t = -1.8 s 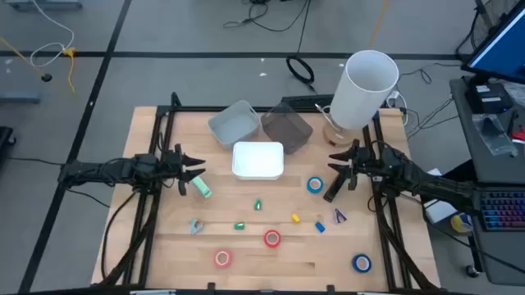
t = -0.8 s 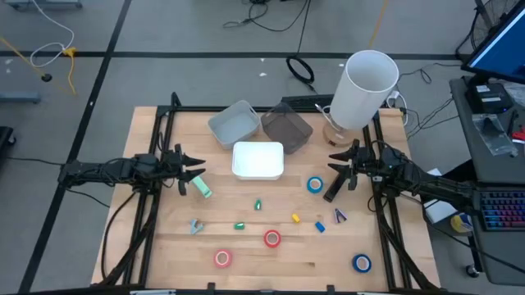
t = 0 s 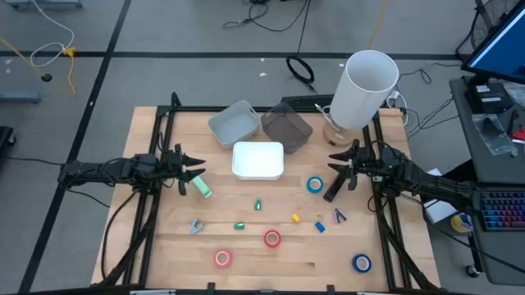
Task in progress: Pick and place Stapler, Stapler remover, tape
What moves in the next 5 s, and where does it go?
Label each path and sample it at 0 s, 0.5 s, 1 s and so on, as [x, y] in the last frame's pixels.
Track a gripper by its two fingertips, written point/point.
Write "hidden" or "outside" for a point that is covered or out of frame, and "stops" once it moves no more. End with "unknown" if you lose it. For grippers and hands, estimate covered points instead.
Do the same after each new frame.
robot's right gripper: [328, 164]/[329, 157] [328, 164]/[329, 157] [329, 161]/[329, 156] [346, 150]/[342, 146] [325, 169]/[325, 168] [333, 196]/[340, 198] [347, 186]/[355, 188] [345, 189]/[353, 189] [337, 187]/[344, 189] [339, 181]/[345, 184] [339, 181]/[345, 185]

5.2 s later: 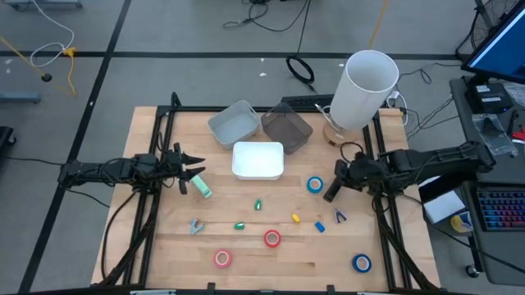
robot's right gripper: [335, 181]/[341, 184] [331, 181]/[337, 183] [329, 175]/[336, 181] [327, 172]/[338, 184] [337, 178]/[351, 190] [337, 176]/[352, 186] [331, 178]/[344, 189] [330, 183]/[344, 194] [331, 183]/[345, 194] [331, 183]/[345, 193] [331, 188]/[343, 197]

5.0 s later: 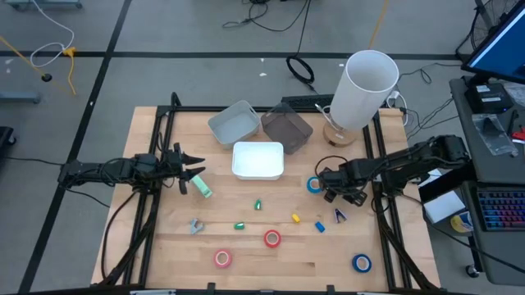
black stapler: [336, 184] [339, 186] [338, 185] [335, 183] [330, 182] [324, 185] [318, 185] [315, 185] [307, 187] [298, 193] [285, 184]
robot's left gripper: [205, 161]/[206, 168] [205, 161]/[206, 168] [205, 161]/[206, 168] [205, 161]/[206, 168] [205, 161]/[206, 168] [205, 160]/[206, 167] [201, 150]/[201, 154] [198, 145]/[197, 148] [228, 146]/[230, 154] [261, 157]/[261, 167] [271, 170]/[270, 179]
robot's right gripper: [331, 188]/[343, 197] [338, 193]/[346, 198] [337, 193]/[345, 196] [335, 191]/[342, 191] [330, 191]/[337, 189] [326, 196]/[332, 194] [319, 196]/[325, 194] [317, 196]/[322, 194] [307, 200]/[311, 196] [302, 199]/[306, 194] [293, 192]/[297, 185]

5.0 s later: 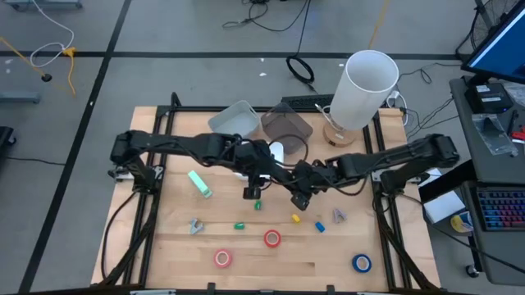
black stapler: [285, 184] [283, 187] [281, 186] [280, 185] [279, 184] [279, 184] [278, 184] [277, 184] [255, 169] [237, 127] [235, 111]
robot's left gripper: [271, 170]/[270, 179] [274, 168]/[273, 177] [278, 163]/[276, 173] [278, 163]/[275, 177] [277, 170]/[274, 184] [277, 175]/[274, 187] [277, 180]/[275, 187] [274, 177]/[272, 184] [248, 163]/[247, 171] [228, 118]/[230, 125] [230, 106]/[233, 112]
robot's right gripper: [293, 192]/[297, 185] [289, 195]/[293, 189] [289, 195]/[292, 189] [289, 195]/[292, 189] [286, 193]/[289, 186] [284, 193]/[287, 187] [284, 194]/[287, 187] [284, 204]/[289, 190] [285, 196]/[292, 185] stops

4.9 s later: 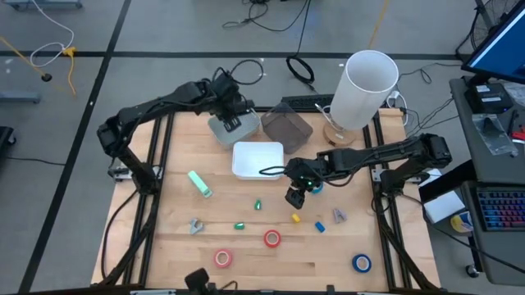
black stapler: [235, 110] [235, 114] [233, 118] [232, 120] [231, 122] stops
robot's left gripper: [230, 106]/[233, 112] [228, 112]/[231, 117] [229, 116]/[233, 120] [226, 120]/[230, 124] [227, 121]/[231, 125] [224, 117]/[230, 124] [226, 109]/[232, 116] [198, 162]/[197, 171] [198, 170]/[196, 178] [199, 173]/[195, 180] [199, 179]/[194, 185]
robot's right gripper: [286, 197]/[292, 186] [293, 180]/[298, 166] [295, 176]/[300, 163] [294, 176]/[299, 163] [294, 176]/[299, 163] [294, 176]/[300, 163] [294, 176]/[300, 163] [298, 183]/[301, 169] [309, 184]/[309, 171] [313, 189]/[312, 177] [313, 189]/[312, 177]

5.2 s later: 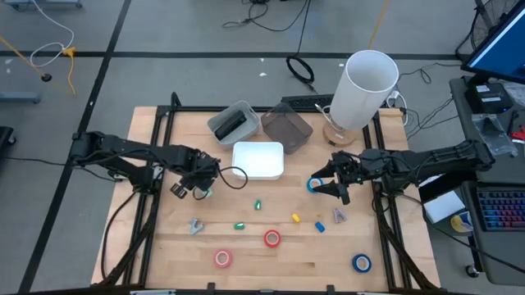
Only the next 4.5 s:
mint green stapler: [199, 184] [199, 184] [201, 182] [212, 163] [229, 133] [232, 126] [231, 124] [231, 122] [232, 125] [233, 127]
robot's left gripper: [198, 178]/[193, 184] [200, 182]/[195, 187] [199, 183]/[195, 188] [210, 168]/[210, 174] [231, 132]/[234, 137] [238, 133]/[241, 138] [240, 120]/[243, 124] [237, 115]/[241, 119] [236, 120]/[240, 124] [235, 124]/[238, 128]

